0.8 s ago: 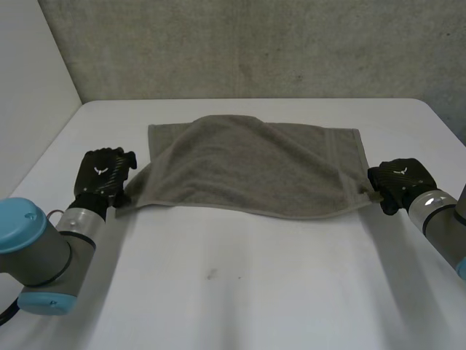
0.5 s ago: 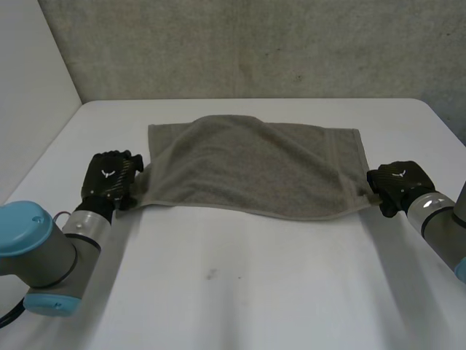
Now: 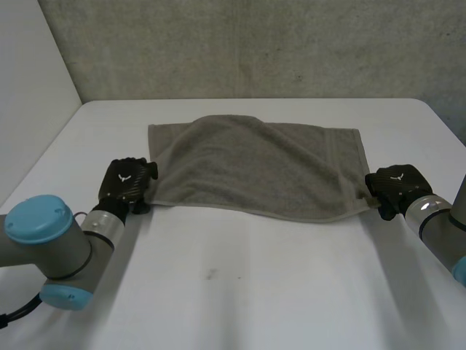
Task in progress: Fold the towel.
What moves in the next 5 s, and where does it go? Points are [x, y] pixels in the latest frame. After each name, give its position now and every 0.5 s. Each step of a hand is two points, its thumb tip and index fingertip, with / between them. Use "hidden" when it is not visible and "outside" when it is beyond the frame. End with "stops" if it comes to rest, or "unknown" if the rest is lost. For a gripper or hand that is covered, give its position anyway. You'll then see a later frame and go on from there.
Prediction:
gray towel: [256, 168] [257, 168] [269, 205] [266, 217] [264, 206] [264, 206] [264, 206] [346, 219] [290, 215] [283, 218] [273, 222]
left hand: [146, 209]/[154, 178] [147, 203]/[155, 185] [102, 246]/[115, 227] [136, 206]/[147, 185] [155, 187]/[173, 139] [148, 201]/[157, 139] [141, 211]/[142, 136] [138, 211]/[139, 135] [136, 212]/[136, 136] [138, 215]/[138, 140] [145, 213]/[146, 138]
right hand: [382, 211]/[373, 193] [384, 209]/[375, 191] [464, 235]/[446, 211] [416, 204]/[397, 180] [394, 190]/[376, 144] [404, 213]/[388, 177] [414, 231]/[399, 206] outside [224, 225]/[209, 203] [300, 222]/[285, 197] [344, 220]/[327, 186]

